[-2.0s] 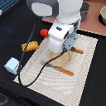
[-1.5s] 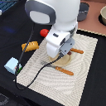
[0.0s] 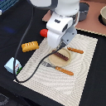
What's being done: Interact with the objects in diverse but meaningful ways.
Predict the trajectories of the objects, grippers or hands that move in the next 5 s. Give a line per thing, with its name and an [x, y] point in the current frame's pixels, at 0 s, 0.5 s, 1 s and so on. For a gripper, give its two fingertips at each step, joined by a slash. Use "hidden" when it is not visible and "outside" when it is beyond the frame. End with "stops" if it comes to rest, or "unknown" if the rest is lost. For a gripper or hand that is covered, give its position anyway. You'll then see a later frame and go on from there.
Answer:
yellow toy bread loaf: [30, 47] [30, 47] [30, 47] [30, 47] [30, 47] [30, 47] [30, 47] [30, 47] [30, 46] [31, 42] [39, 33]
gripper: [58, 45]/[66, 35] [48, 41]/[56, 33] [41, 38]/[49, 30] [36, 36]/[43, 29] [38, 37]/[38, 27] [36, 40]/[34, 31] [32, 45]/[29, 35] [33, 47]/[28, 38] [33, 48]/[28, 39] [32, 42]/[29, 37] [45, 28]/[40, 24]

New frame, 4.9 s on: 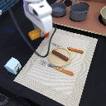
yellow toy bread loaf: [37, 33] [48, 30] [58, 32] [64, 35] [67, 35] stops
gripper: [42, 31]/[37, 26] [53, 26]/[48, 23] [61, 31]/[56, 27] [68, 35]/[63, 30] [71, 33]/[64, 27] [74, 21]/[65, 15] [71, 13]/[64, 6] [61, 17]/[61, 9] [53, 21]/[59, 14] [51, 22]/[59, 16] [52, 23]/[55, 15]

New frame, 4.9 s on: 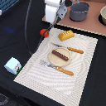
gripper: [52, 23]/[56, 15] [51, 24]/[53, 16] [48, 29]/[50, 21] [44, 33]/[47, 24] [42, 32]/[45, 24] [41, 33]/[44, 24] [41, 34]/[44, 26] [40, 36]/[44, 27] [41, 35]/[43, 30] [41, 34]/[43, 29] [41, 32]/[46, 27]

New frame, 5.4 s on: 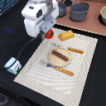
red toy tomato: [49, 34] [50, 44] [48, 57] [41, 71] [40, 73] [40, 74] stops
gripper: [43, 34]/[48, 29] [44, 45]/[50, 39] [42, 58]/[48, 52] [34, 70]/[42, 64] [32, 73]/[41, 67] [29, 69]/[43, 58] [22, 64]/[34, 52] [13, 62]/[25, 50] [1, 68]/[15, 55] outside/[11, 56] [1, 69]/[12, 54]

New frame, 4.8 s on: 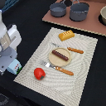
light blue milk carton: [13, 66] [13, 66] [13, 66] [13, 66] [13, 66] [13, 66] [13, 66] [13, 66] [12, 67] [13, 67] [26, 55]
gripper: [0, 69]/[12, 55] [1, 68]/[11, 54] [0, 68]/[12, 54] [1, 68]/[12, 54] [6, 65]/[16, 51] [8, 64]/[18, 50] [7, 65]/[17, 52] [5, 68]/[15, 54] [6, 66]/[12, 58] [7, 66]/[13, 58] [24, 49]/[27, 42]

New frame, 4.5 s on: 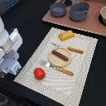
light blue milk carton: [13, 67] [26, 55] [39, 44] [42, 40] [39, 41] [38, 42] [38, 43] [39, 43] stops
gripper: [7, 66]/[13, 58] [24, 49]/[27, 42] [41, 37]/[42, 31] [42, 37]/[42, 30] [38, 39]/[39, 32] [37, 41]/[38, 34] [41, 36]/[43, 26] [53, 17]/[53, 9] [62, 12]/[60, 4] [68, 22]/[64, 13] [68, 30]/[65, 21]

